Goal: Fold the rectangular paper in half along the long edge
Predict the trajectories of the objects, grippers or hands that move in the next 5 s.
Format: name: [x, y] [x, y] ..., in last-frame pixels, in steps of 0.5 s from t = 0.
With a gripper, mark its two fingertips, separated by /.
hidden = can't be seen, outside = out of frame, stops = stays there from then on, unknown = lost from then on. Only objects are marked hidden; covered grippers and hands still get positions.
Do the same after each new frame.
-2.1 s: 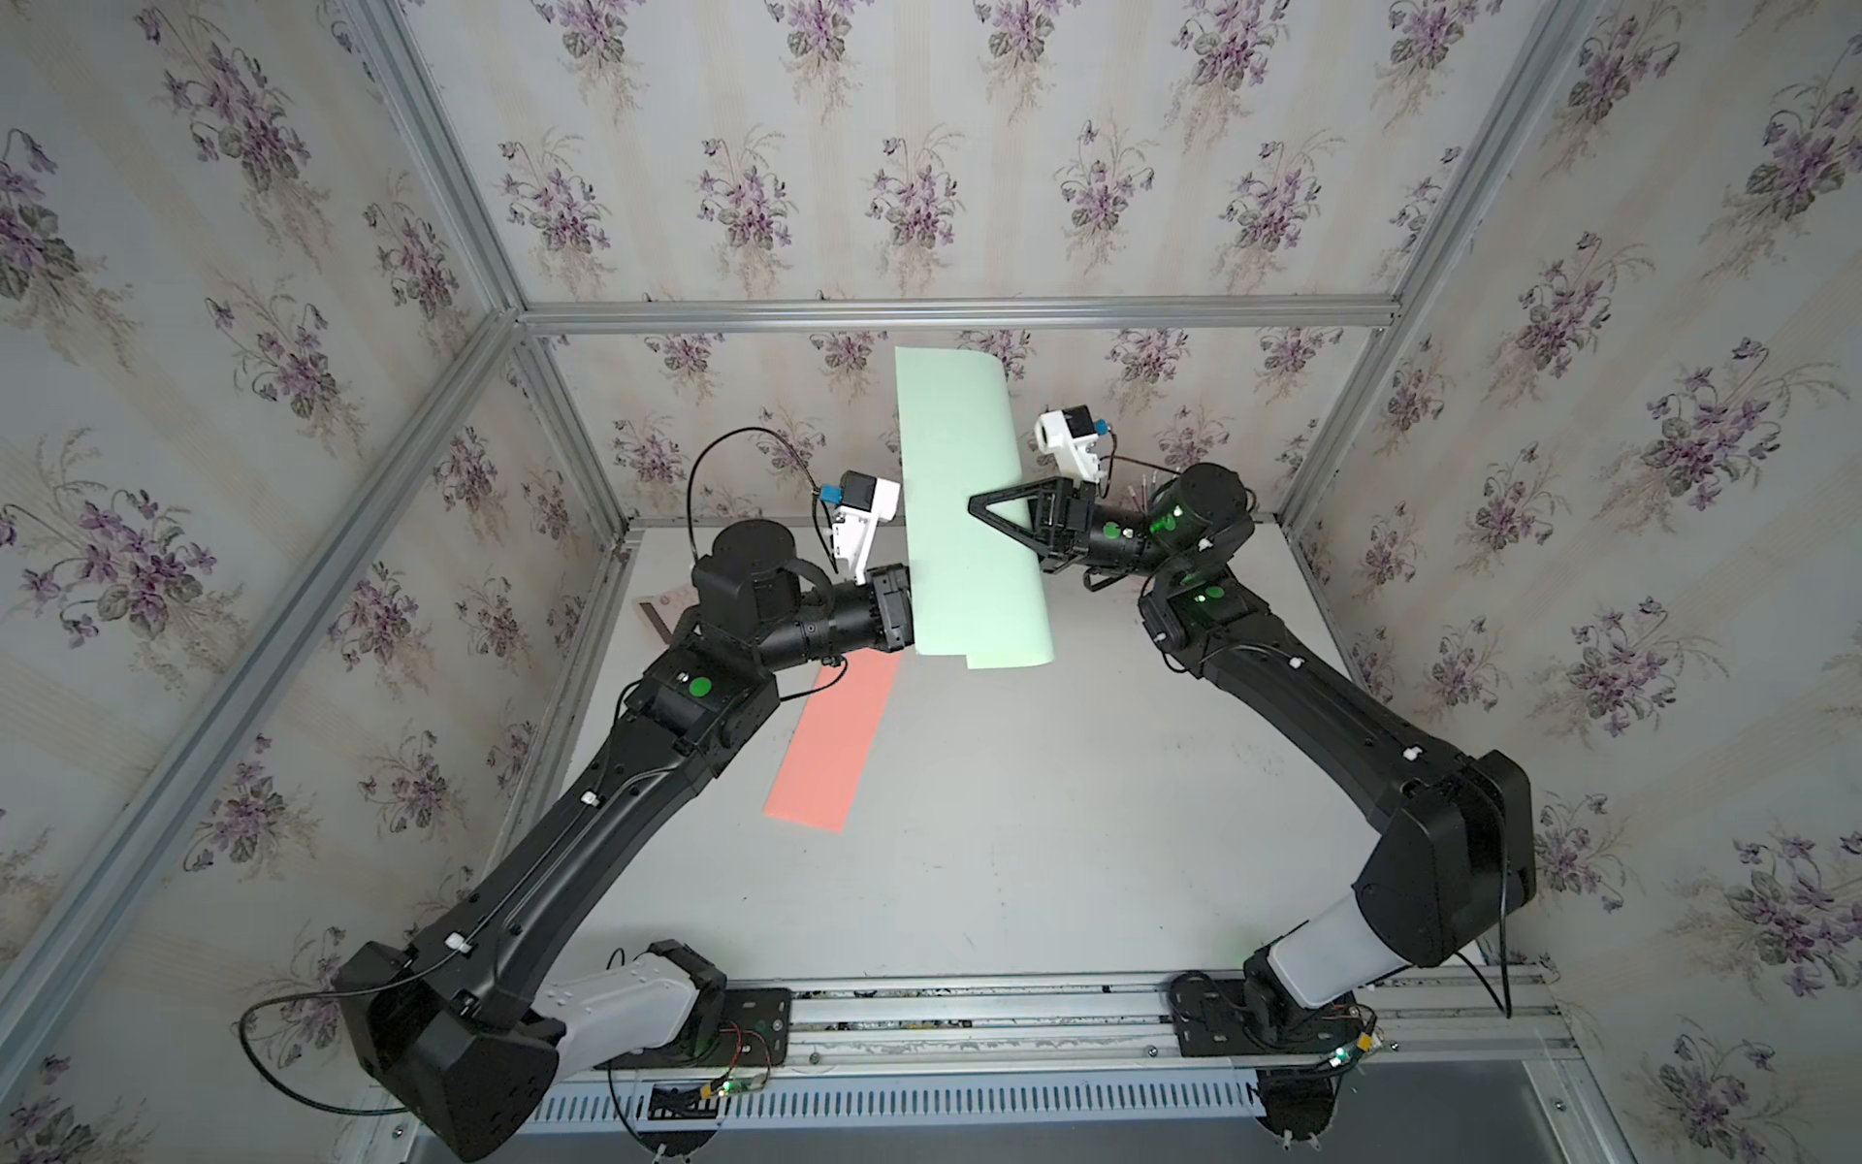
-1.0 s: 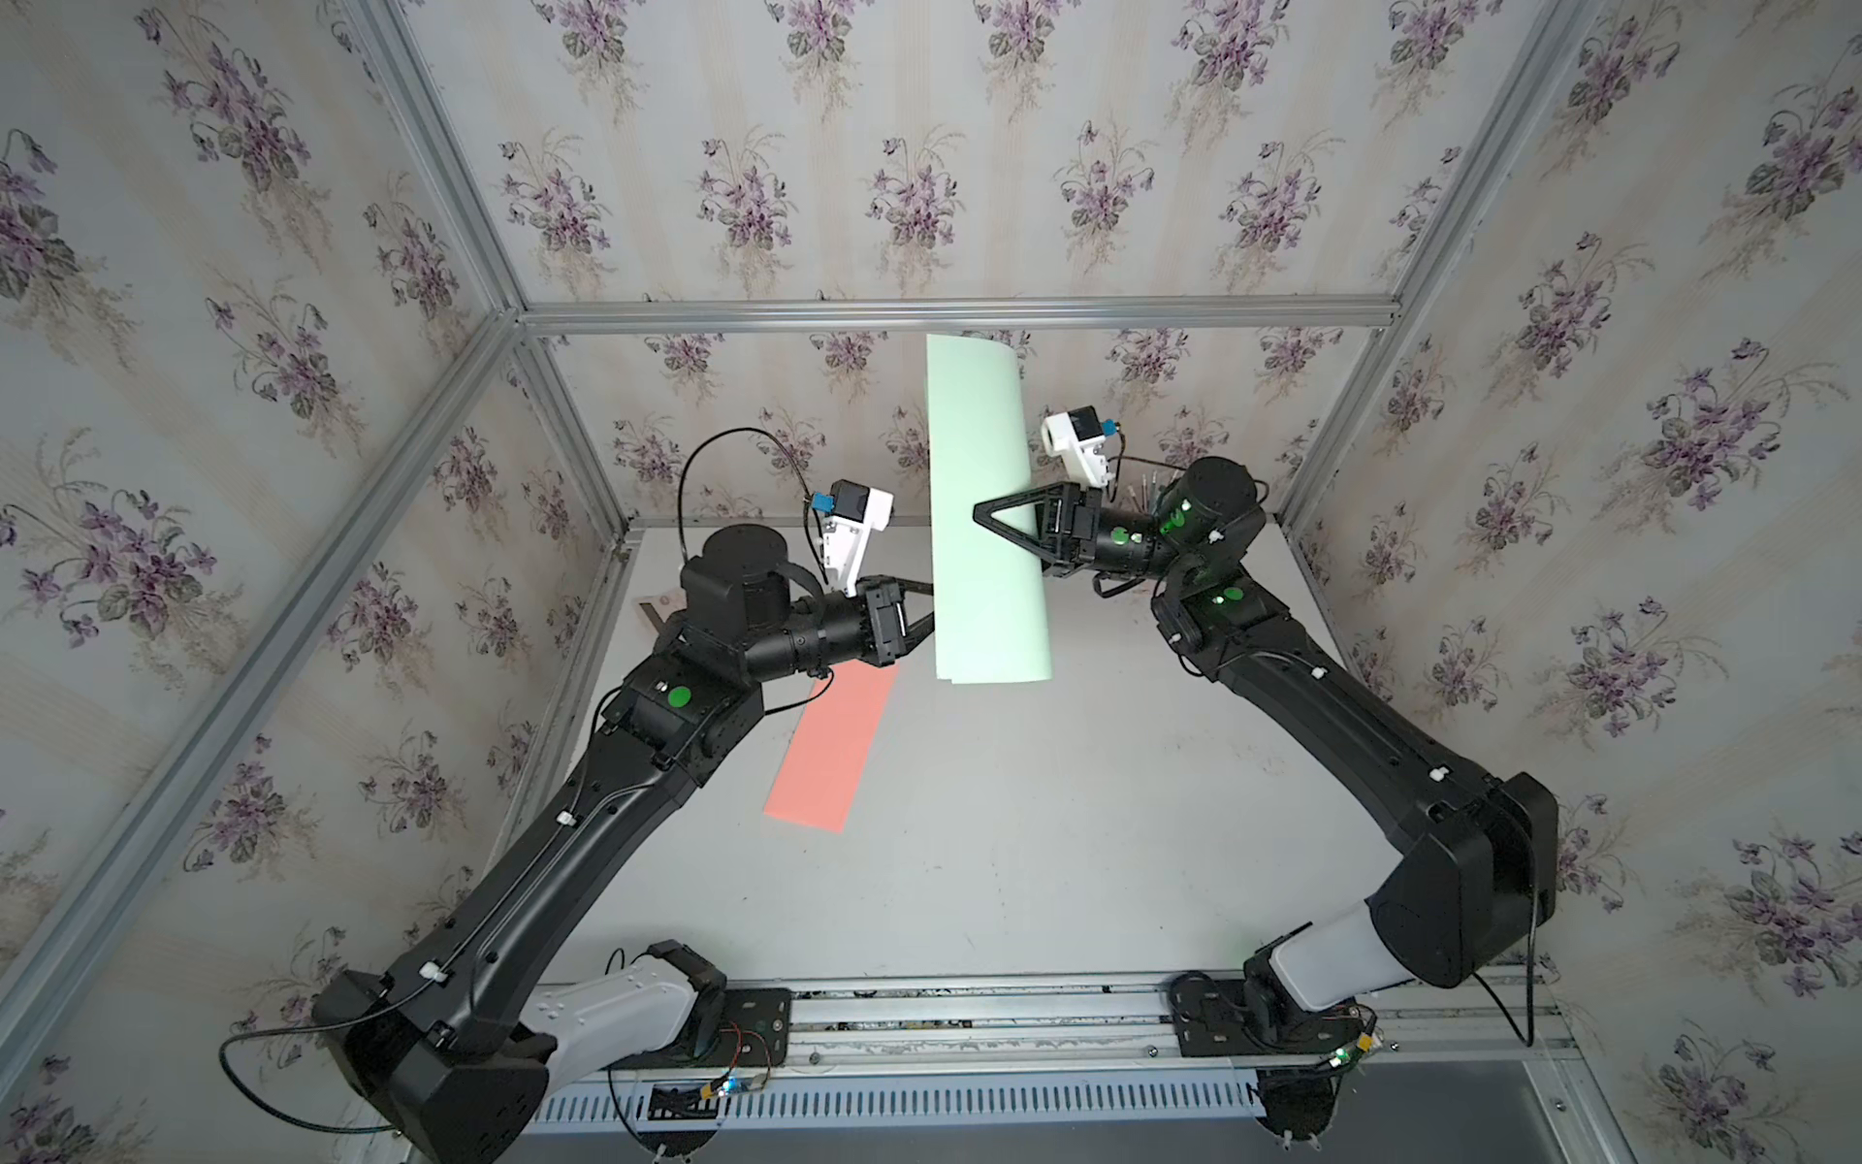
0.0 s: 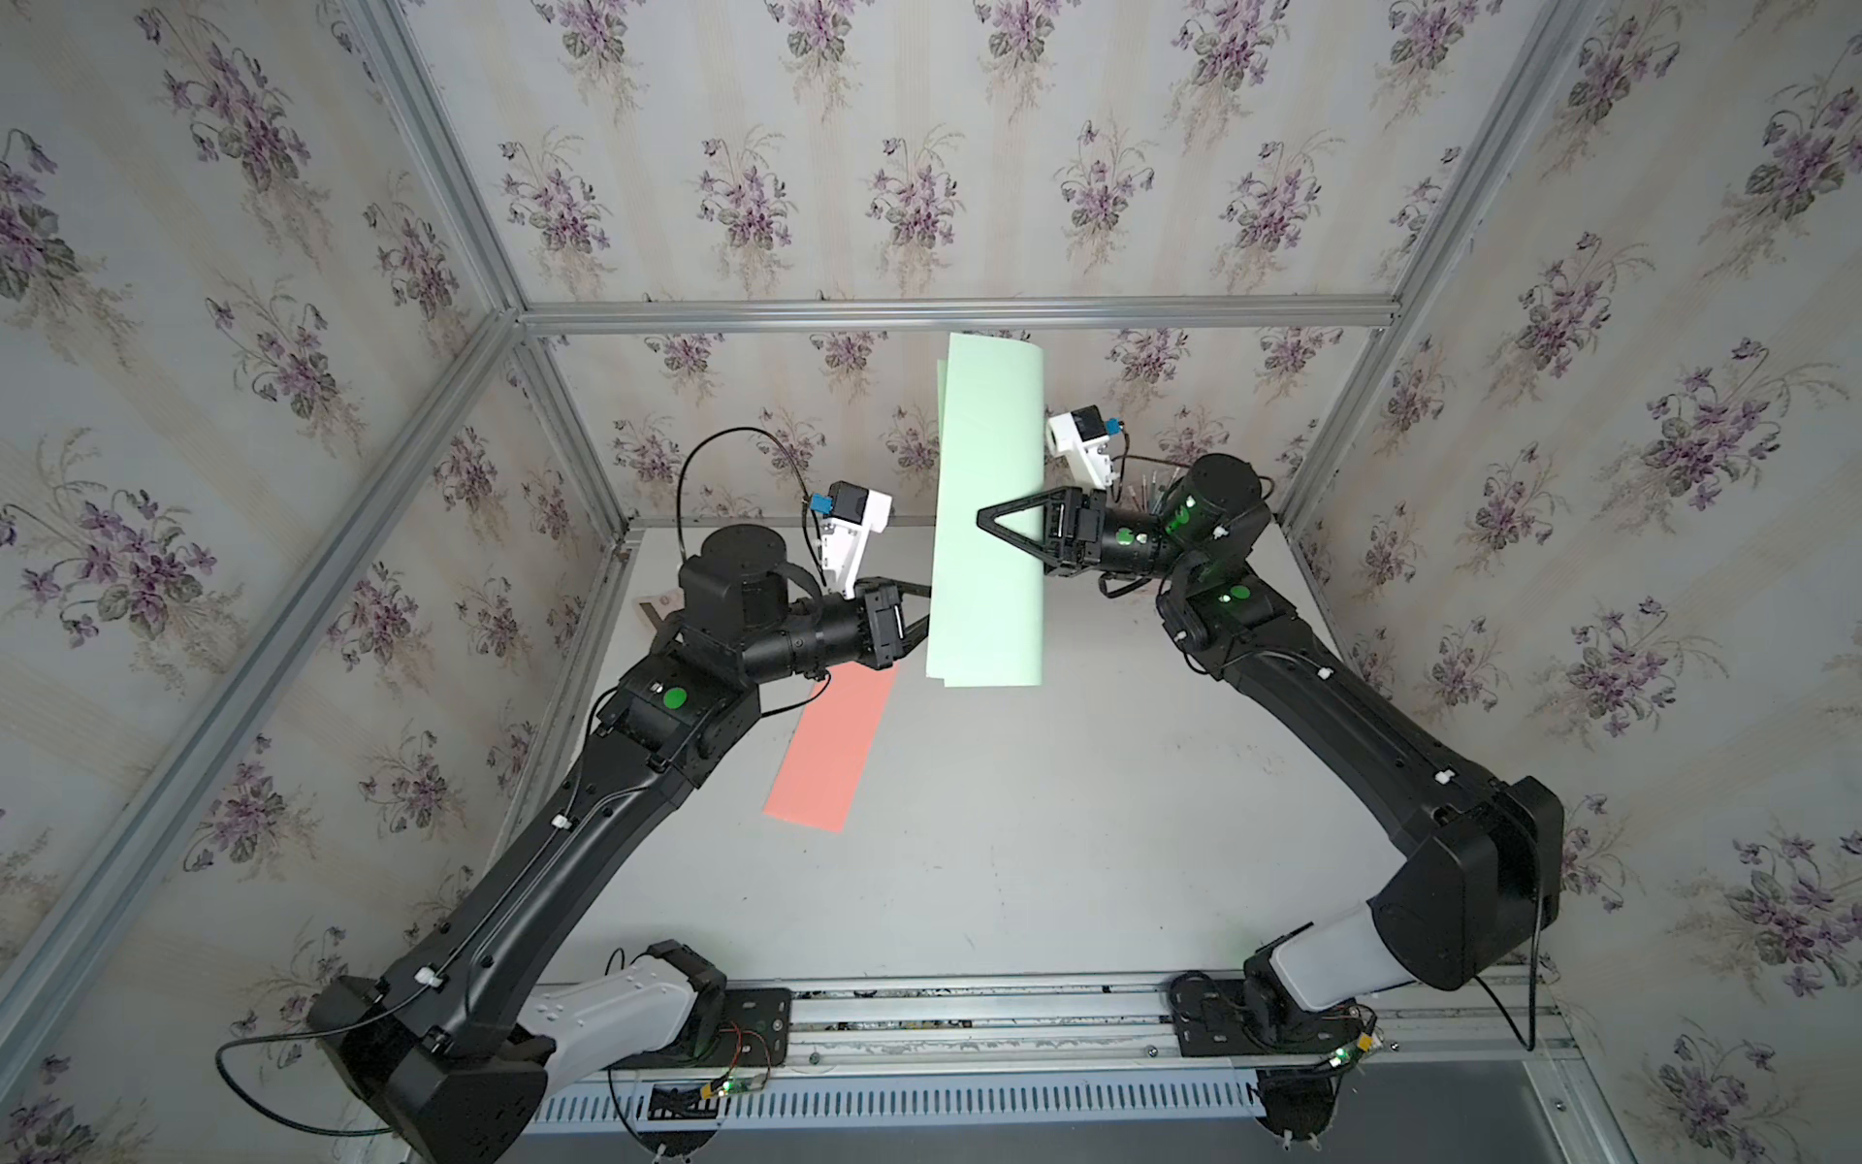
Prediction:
robot's left gripper: [958, 599]/[959, 599] [957, 599]/[958, 599] [958, 602]/[959, 602] [955, 600]/[962, 601] [930, 574]/[956, 577] [947, 521]/[964, 527] [960, 513]/[974, 519] stops
robot's right gripper: [979, 517]/[975, 525] [984, 526]/[981, 533] [986, 527]/[982, 534] [988, 526]/[984, 533] [1002, 527]/[996, 533] [1019, 518]/[1009, 523] [1005, 527]/[997, 532] stops

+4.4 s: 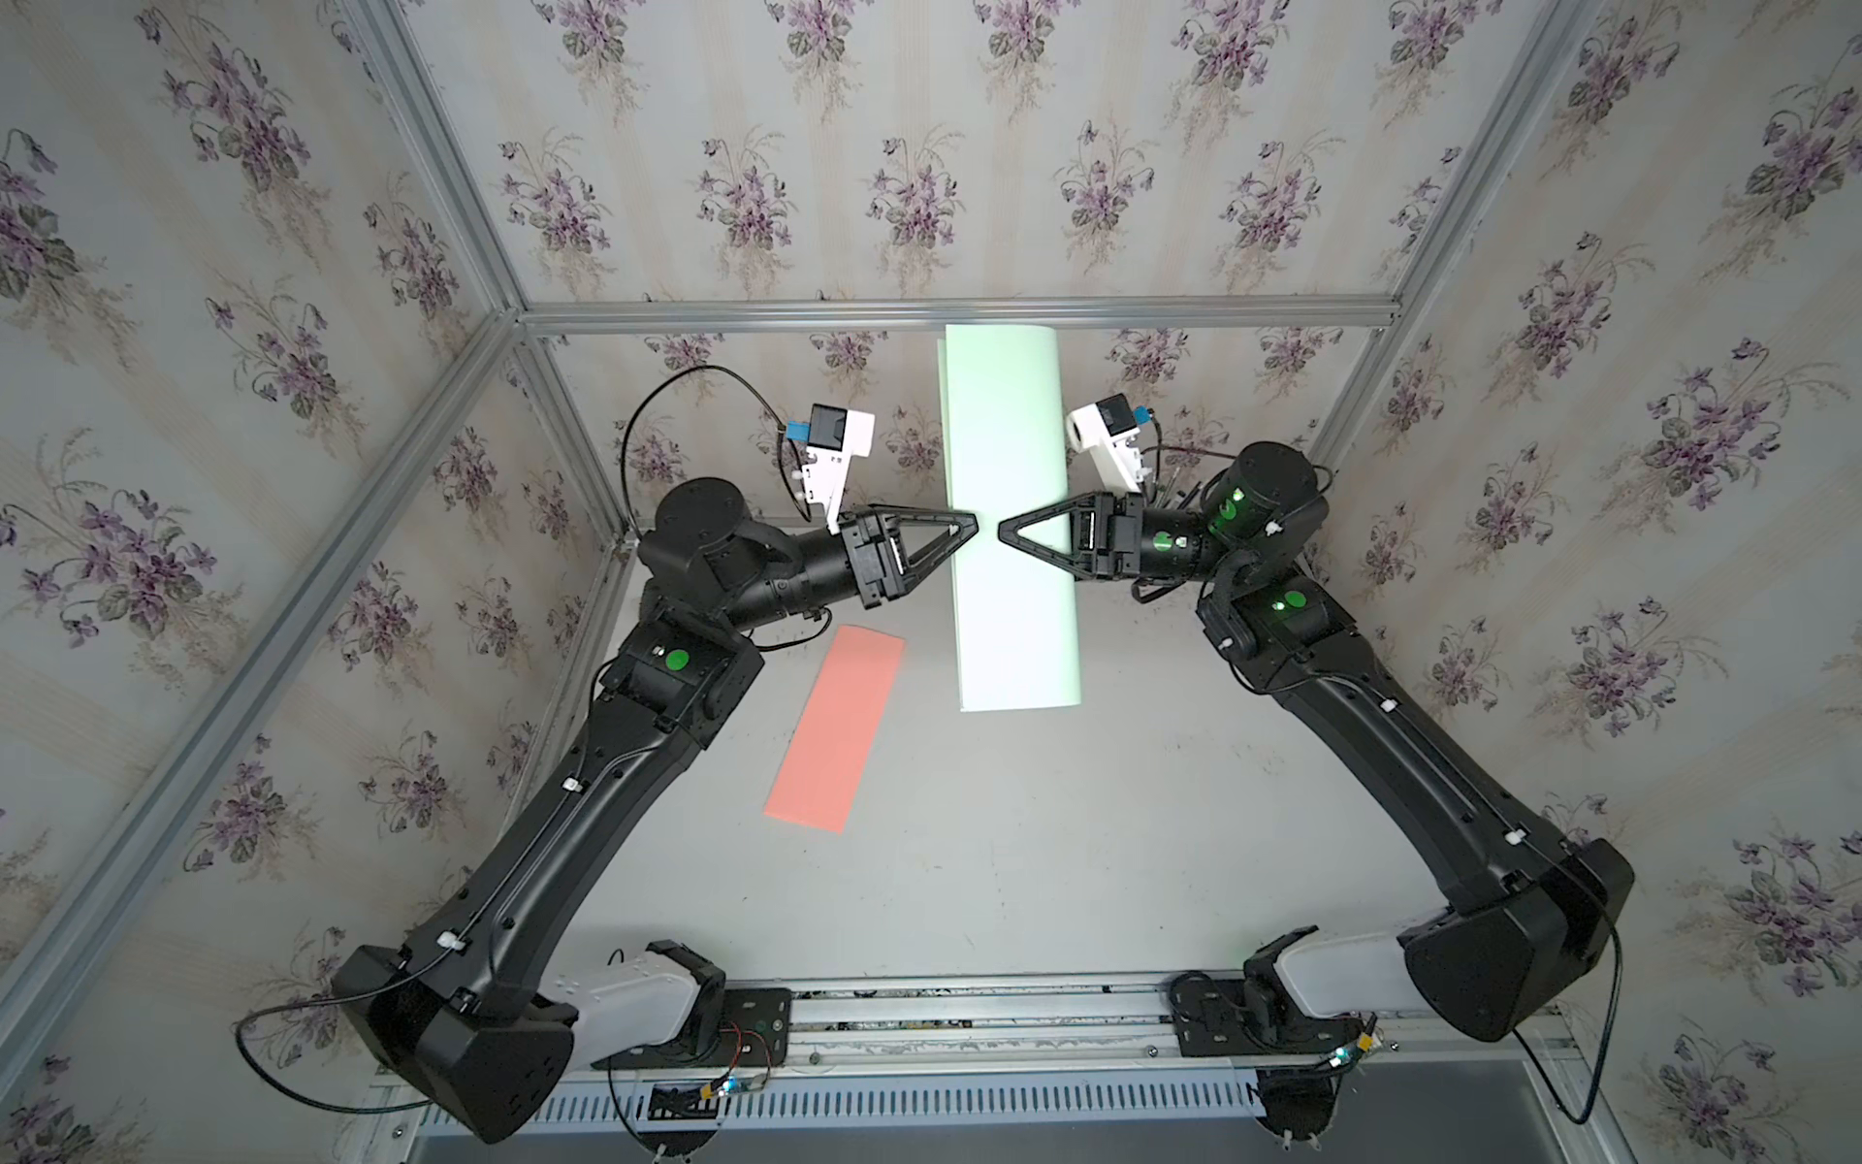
robot's left gripper: [964, 519]/[973, 522] [965, 521]/[972, 524] [971, 524]/[974, 525] [973, 530]/[974, 531] [970, 535]/[971, 535] [967, 529]/[977, 533] [976, 531]/[982, 533] [979, 533]/[985, 535] [983, 537]/[984, 537] [993, 553]/[994, 554] [998, 552]/[999, 553]
robot's right gripper: [1001, 529]/[995, 532] [1000, 533]/[995, 536] [999, 534]/[995, 536] [1001, 530]/[996, 534] [1010, 530]/[1008, 531] [1009, 532]/[1009, 532] [1001, 533]/[1000, 534] [999, 530]/[999, 530] [1004, 530]/[1003, 531] [1064, 509]/[1054, 508] [1075, 505]/[1069, 504]

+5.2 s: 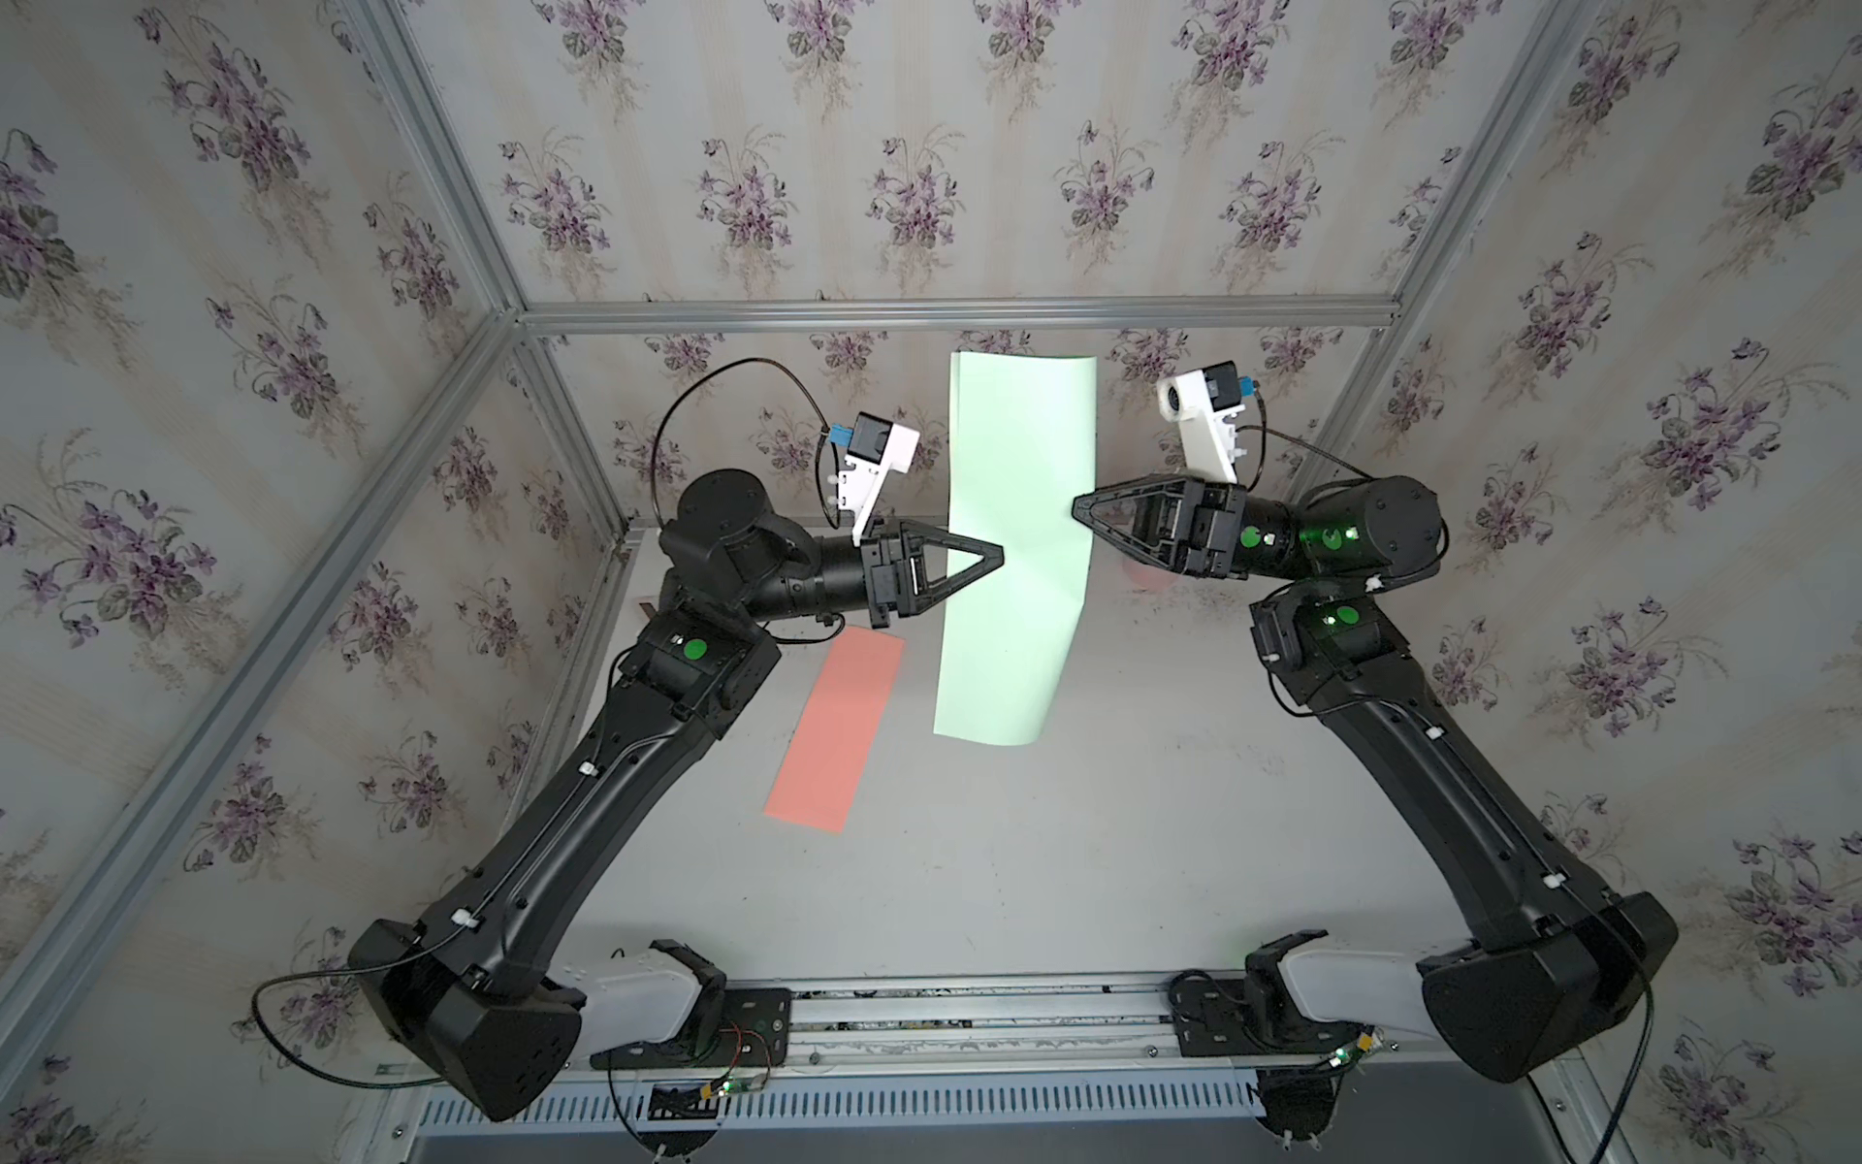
green paper: [1015, 544] [1019, 546] [1020, 548] [1018, 550] [1016, 553] [1020, 546] [1026, 548] [1034, 554] [1042, 562] stops
robot's left gripper: [998, 552]/[999, 553] [997, 552]/[1001, 558] [1001, 555]/[1003, 558] [1000, 558]/[1000, 558] [999, 553]/[999, 554] [1005, 544]/[1005, 545] [1006, 552]/[1007, 553] [1017, 562]/[1018, 563] stops
robot's right gripper: [1075, 505]/[1069, 504] [1077, 494]/[1075, 493] [1065, 501]/[1065, 501] [1064, 522]/[1059, 521] [1072, 536]/[1071, 535] [1072, 540]/[1071, 540] [1079, 495]/[1072, 490] [1086, 461]/[1085, 460] [1113, 433]/[1110, 432] [1127, 409]/[1127, 409] [1137, 455]/[1120, 444]

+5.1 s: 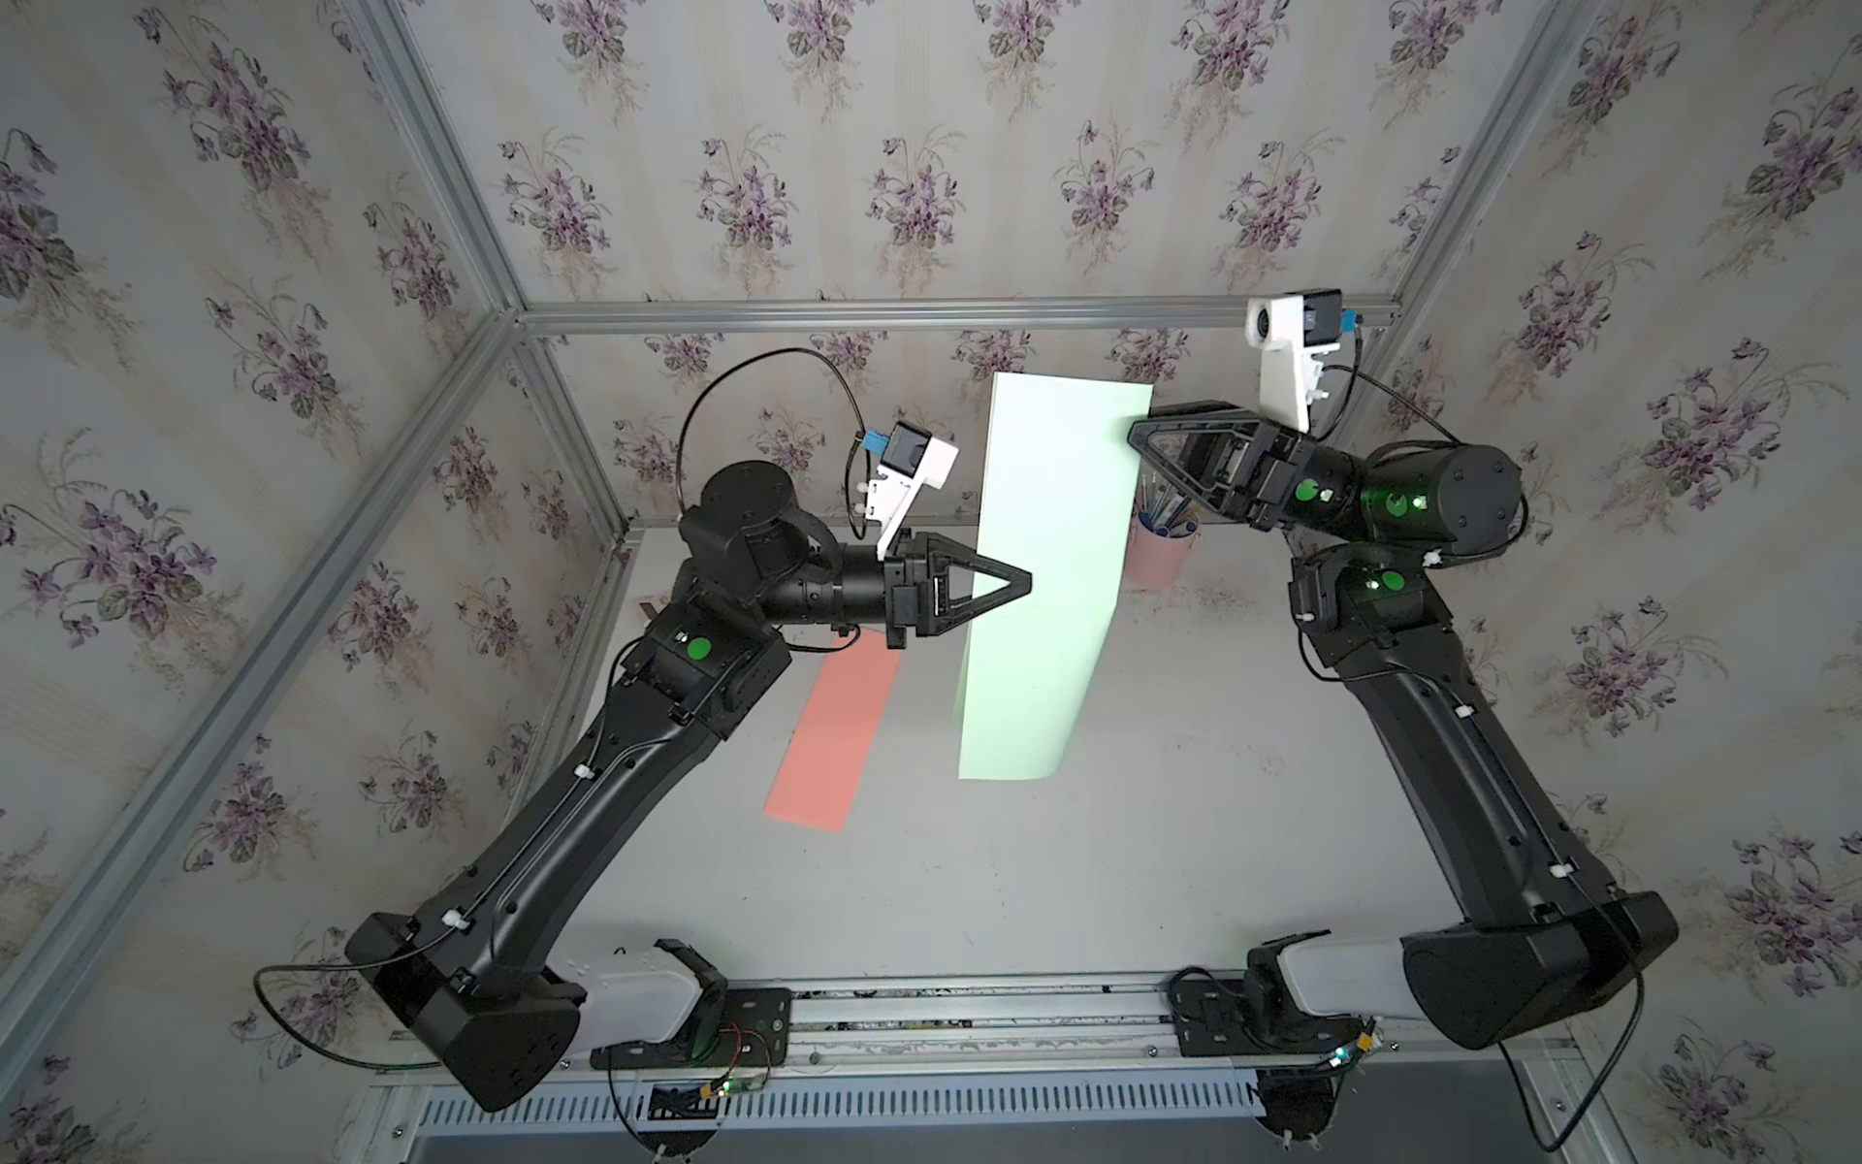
green paper: [1047, 567] [1050, 531] [1048, 530] [1047, 535] [1050, 508] [1049, 504] [1052, 496] [1047, 487] [1042, 478] [943, 672] [964, 704]
robot's left gripper: [1027, 579]/[1027, 580] [1026, 542]/[1027, 543] [1027, 534]/[1027, 535] [1030, 522]/[1031, 522] [1030, 511]/[1031, 512] [1031, 507]/[1032, 508] [1033, 501]/[1034, 501] [1041, 496]/[1042, 496] [1002, 509]/[1005, 509] [955, 666]/[957, 667] [974, 690]/[1017, 716]
robot's right gripper: [1133, 429]/[1119, 421] [1121, 538]/[1107, 525] [1097, 554]/[1097, 553] [1096, 586]/[1094, 584] [1096, 612]/[1095, 611] [1094, 641]/[1094, 641] [1093, 667]/[1092, 666] [1093, 687]/[1091, 685] [1137, 581]/[1189, 591] [1189, 606]/[1268, 633] [1184, 628]/[1264, 651]

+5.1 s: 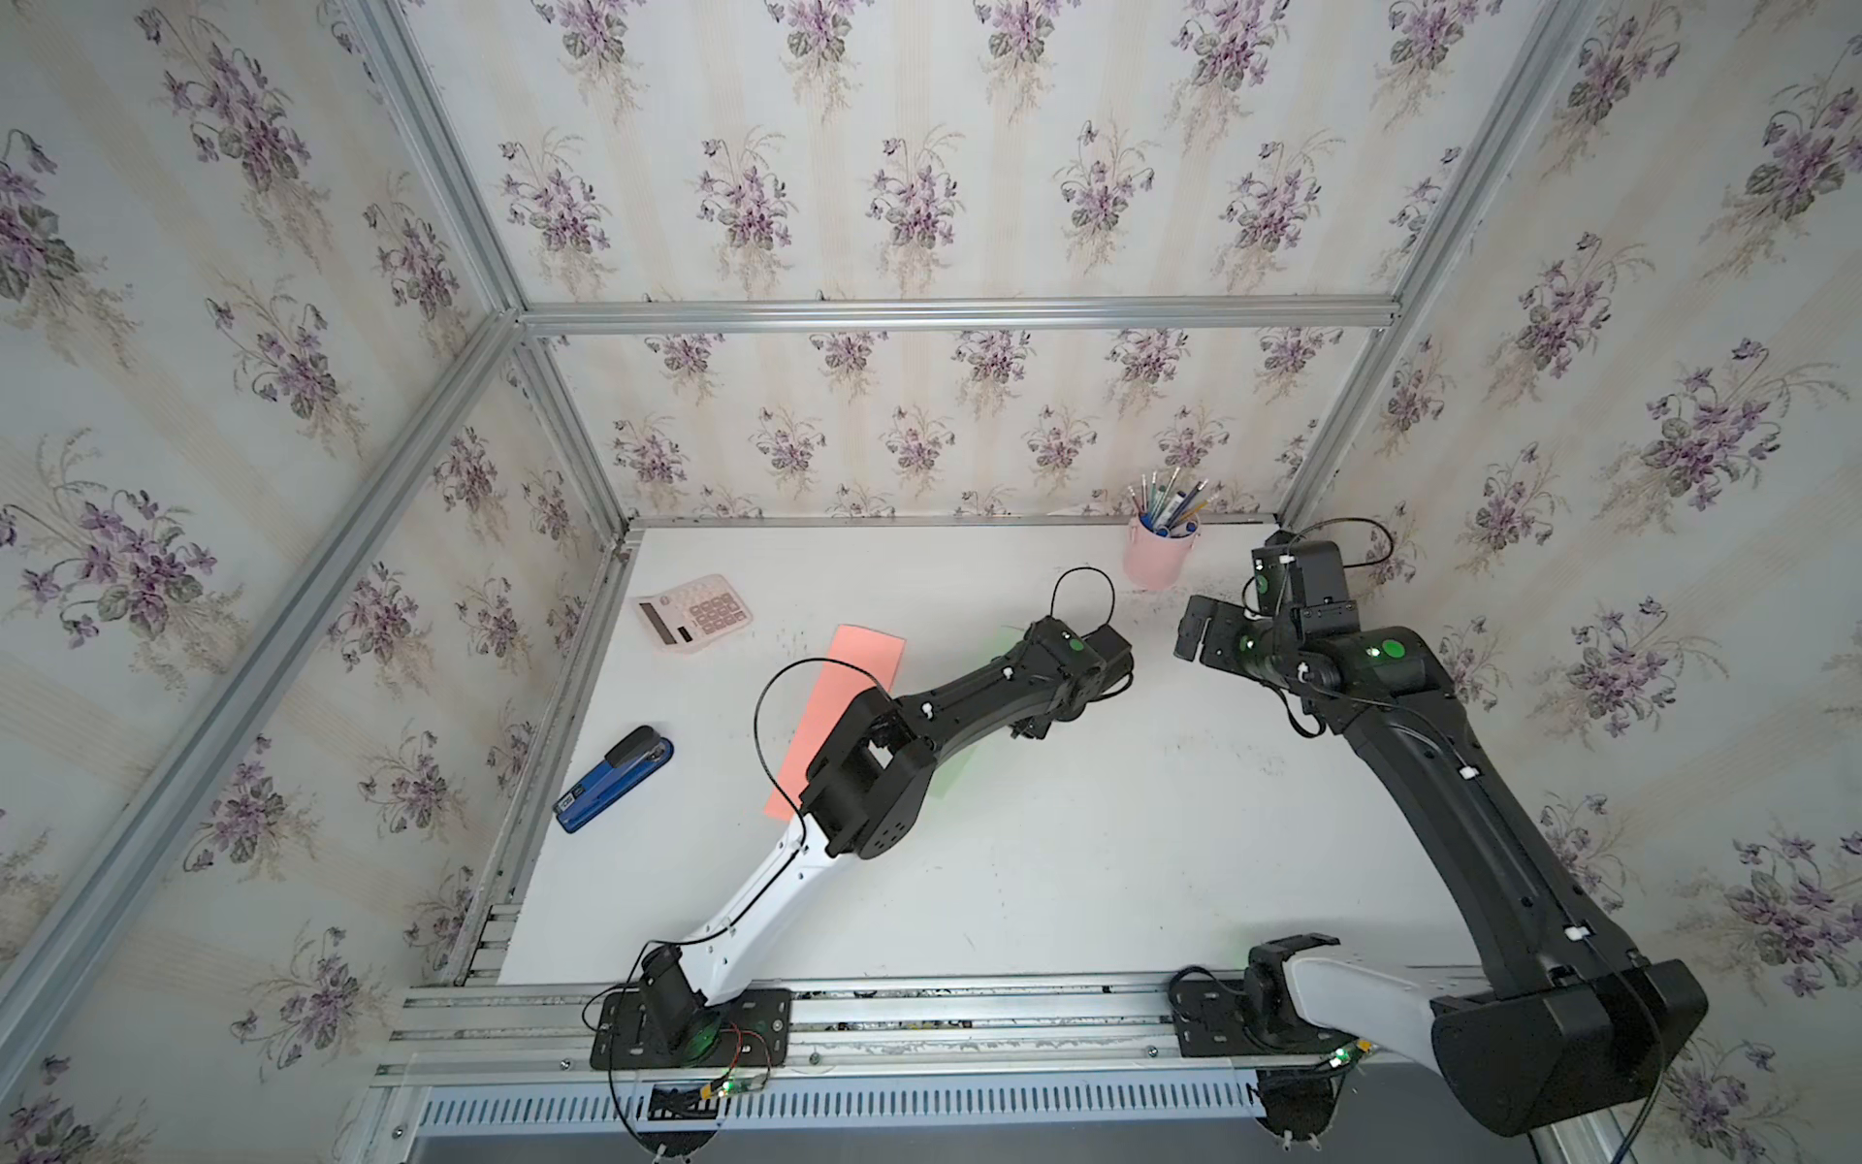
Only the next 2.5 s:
robot's left gripper: [974, 690]/[1002, 707] [921, 663]/[996, 682] [682, 656]/[766, 655] [690, 693]/[759, 683] [718, 671]/[784, 673] [727, 669]/[793, 674]
robot's right gripper: [1185, 624]/[1265, 647] [1190, 638]/[1264, 666] [1185, 676]/[1258, 693] [1179, 667]/[1251, 679] stops

